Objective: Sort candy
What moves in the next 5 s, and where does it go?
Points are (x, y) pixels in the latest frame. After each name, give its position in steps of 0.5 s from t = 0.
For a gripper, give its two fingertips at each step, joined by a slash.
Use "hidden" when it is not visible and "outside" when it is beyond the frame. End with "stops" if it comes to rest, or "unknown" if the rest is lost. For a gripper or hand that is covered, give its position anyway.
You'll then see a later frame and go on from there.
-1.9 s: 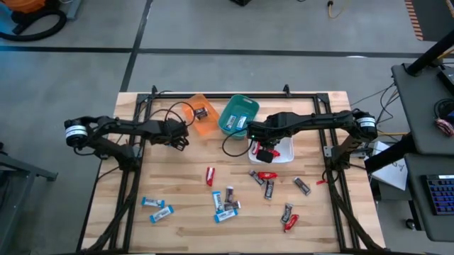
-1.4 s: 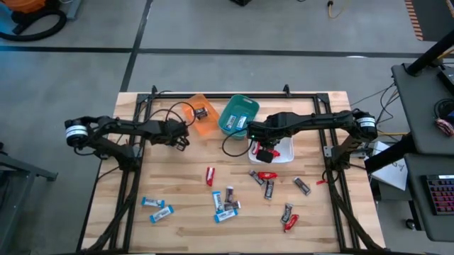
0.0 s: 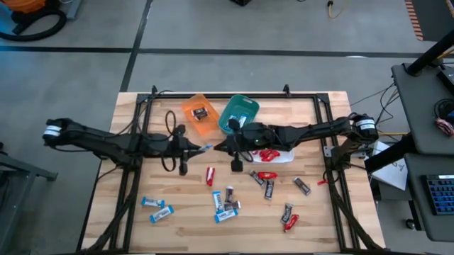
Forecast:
blue and white candy bar: (205, 147) (211, 151) (214, 152) hidden hidden hidden hidden hidden hidden hidden (245, 112)
robot's left gripper: (204, 149)/(204, 150) (211, 154)/(211, 155) (215, 154)/(215, 155) (216, 154)/(216, 156) (212, 154)/(212, 160) (206, 151)/(207, 156) (205, 152)/(206, 156) (204, 153)/(205, 157) (203, 156)/(205, 160) (207, 165)/(210, 168) (207, 171)/(212, 177)
robot's right gripper: (214, 148)/(214, 148) (214, 155)/(213, 147) (214, 155)/(214, 149) (217, 152)/(217, 151) (231, 125)/(231, 124) (244, 105)/(245, 105) (243, 106)/(244, 104) (243, 107)/(246, 103) (242, 124)/(244, 118) (242, 145)/(243, 139) (246, 155)/(248, 149)

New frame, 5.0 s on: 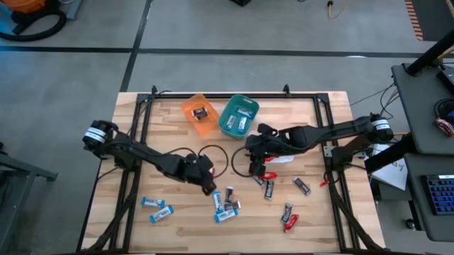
red candy bar: (210, 176) (210, 176) (210, 176) (213, 176) (213, 177) (209, 174) (210, 172) (213, 172) (217, 172) (218, 170) (223, 160)
robot's left gripper: (207, 171)/(212, 177) (208, 173)/(213, 180) (209, 174)/(212, 178) (211, 175)/(212, 177) (214, 175)/(214, 178) (209, 173)/(209, 175) (210, 170)/(210, 173) (214, 170)/(214, 172) (219, 170)/(219, 173) (220, 168)/(220, 171) (219, 161)/(220, 167)
robot's right gripper: (246, 155)/(248, 149) (250, 161)/(251, 155) (250, 161)/(251, 155) (249, 165)/(250, 159) (236, 175)/(236, 168) (226, 170)/(226, 163) (219, 168)/(218, 161) (217, 167)/(216, 160) (218, 171)/(217, 165) (218, 168)/(218, 168) (224, 163)/(224, 163)

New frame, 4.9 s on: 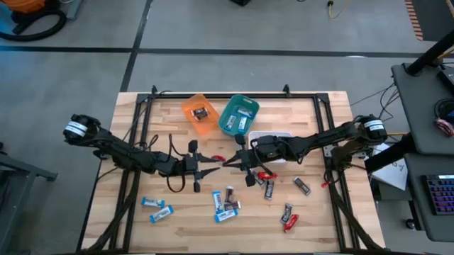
red candy bar: (220, 160) (235, 158) (235, 158) (235, 157) hidden hidden hidden hidden (240, 166) hidden hidden
robot's left gripper: (219, 162)/(220, 167) (218, 166)/(218, 167) (215, 165)/(216, 168) (204, 157)/(204, 159) stops
robot's right gripper: (223, 165)/(223, 165) (231, 158)/(231, 158) (240, 155)/(240, 155) (237, 157)/(237, 156) (236, 164)/(237, 158) (236, 163)/(237, 157) (236, 161)/(236, 158) (235, 160)/(235, 160) (237, 158)/(237, 158) (239, 171)/(238, 166) (240, 172)/(237, 163)

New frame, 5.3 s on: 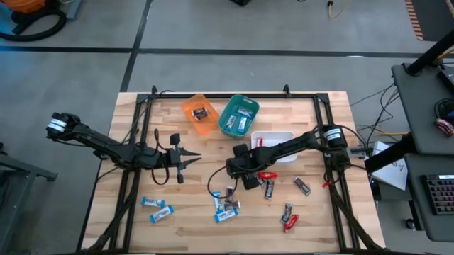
robot's left gripper: (201, 155)/(201, 157) (201, 155)/(201, 157) (201, 155)/(201, 157) (201, 154)/(201, 156) (202, 153)/(202, 155) (202, 153)/(202, 155) (203, 144)/(203, 146) (185, 151)/(186, 153) (174, 190)/(174, 192) (170, 211)/(171, 213) (160, 210)/(164, 218)
robot's right gripper: (241, 172)/(239, 164) (237, 169)/(236, 168) (247, 152)/(247, 151) (280, 145)/(280, 144) (285, 149)/(286, 148) (280, 149)/(282, 146) (252, 140)/(253, 133) (248, 128)/(248, 123) (249, 128)/(249, 123) (258, 140)/(259, 136) (257, 146)/(257, 143)

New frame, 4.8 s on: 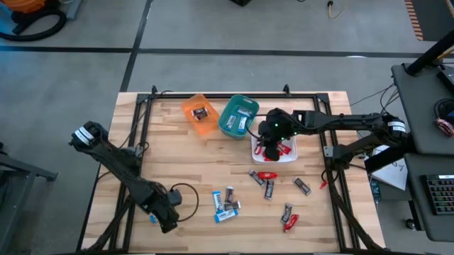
blue and white candy bar: (162, 213) hidden hidden hidden (187, 197) (207, 161) (213, 154) (218, 148) (225, 137) (233, 122) (238, 115)
robot's left gripper: (166, 212)/(168, 217) (160, 211)/(163, 220) (162, 212)/(164, 217) (167, 214)/(167, 215) (190, 195)/(190, 196) (210, 154)/(210, 155) (215, 144)/(216, 145) (218, 142)/(219, 143) (220, 140)/(221, 141) (218, 143)/(220, 148) (214, 147)/(216, 152)
robot's right gripper: (257, 145)/(258, 142) (256, 147)/(257, 144) (256, 147)/(256, 143) (256, 147)/(256, 143) (248, 146)/(248, 142) (236, 147)/(235, 144) (223, 143)/(224, 139) (223, 145)/(223, 136) (223, 141)/(223, 140) (230, 123)/(230, 123) (242, 106)/(242, 106)

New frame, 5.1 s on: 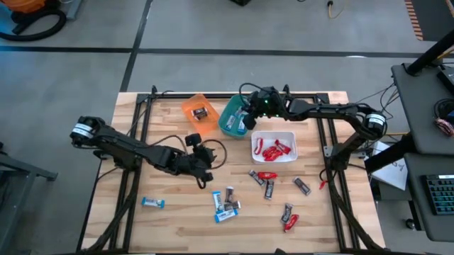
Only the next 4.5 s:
robot's left gripper: (214, 150)/(216, 154) (213, 166)/(213, 169) (215, 167)/(215, 170) (215, 173)/(216, 177) (219, 188)/(223, 196) (227, 189)/(233, 199) (228, 188)/(233, 197) (230, 192)/(231, 194) (228, 183)/(228, 183) (213, 144)/(213, 144)
robot's right gripper: (242, 108)/(242, 107) (244, 110)/(244, 110) (242, 113)/(245, 109) (250, 125)/(252, 120) (256, 151)/(258, 145) (262, 154)/(263, 148) (263, 155)/(264, 149) (263, 155)/(264, 149) (262, 155)/(262, 149) (254, 155)/(255, 149)

